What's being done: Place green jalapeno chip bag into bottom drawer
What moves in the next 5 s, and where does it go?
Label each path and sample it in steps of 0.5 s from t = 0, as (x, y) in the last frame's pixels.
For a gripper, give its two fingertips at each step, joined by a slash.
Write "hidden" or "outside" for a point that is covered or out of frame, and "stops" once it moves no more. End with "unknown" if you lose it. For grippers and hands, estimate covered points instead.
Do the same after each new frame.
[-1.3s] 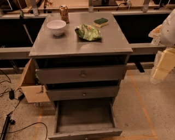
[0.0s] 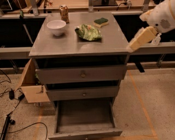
green jalapeno chip bag: (88, 32) (88, 32) (88, 32) (88, 32) (88, 32) (83, 33) (76, 34) (81, 36) (93, 39) (105, 43) (110, 48)
robot gripper: (129, 51)/(130, 44) (106, 38)/(109, 31) (96, 31)/(100, 26) (93, 33)/(96, 27) (87, 35)/(91, 29) (81, 37)/(85, 31) (81, 36)/(83, 35) (87, 35)/(89, 35) (100, 36)/(101, 36) (112, 40)/(114, 40) (119, 46)/(120, 46)

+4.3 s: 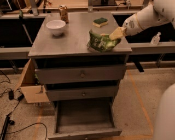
green jalapeno chip bag: (103, 42) (108, 46) (106, 59) (100, 75) (94, 87) (87, 96) (80, 106) (79, 108) (81, 109) (84, 110) (86, 112)
robot gripper: (110, 38)/(112, 38) (116, 44)/(118, 44) (115, 57)/(116, 56) (109, 74)/(111, 73) (102, 86)/(103, 85) (94, 96)/(95, 95) (85, 106)/(87, 106) (85, 108)/(86, 108) (87, 109)/(88, 109) (89, 110)/(90, 111) (90, 113)/(91, 113)

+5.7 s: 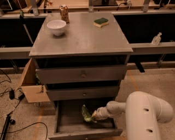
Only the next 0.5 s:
green jalapeno chip bag: (88, 115) (89, 118)
robot gripper: (92, 116)/(93, 117) (89, 111)/(95, 118)

